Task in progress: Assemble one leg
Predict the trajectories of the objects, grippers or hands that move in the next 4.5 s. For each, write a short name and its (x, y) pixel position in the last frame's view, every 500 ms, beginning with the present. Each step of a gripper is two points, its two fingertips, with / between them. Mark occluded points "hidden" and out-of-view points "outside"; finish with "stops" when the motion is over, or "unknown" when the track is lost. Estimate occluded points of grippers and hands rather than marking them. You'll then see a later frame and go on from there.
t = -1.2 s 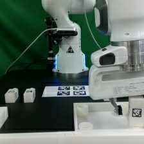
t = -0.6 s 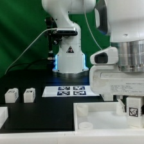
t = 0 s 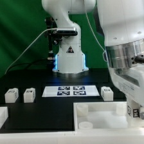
gripper: (137, 112)/(143, 117) (134, 110)/outside (126, 112)/outside (124, 116)/outside (127, 114)/(143, 113) (131, 114)/(142, 116) (137, 113)/(140, 118) (136, 113)/(137, 118) (131, 111)/outside (135, 100)/outside

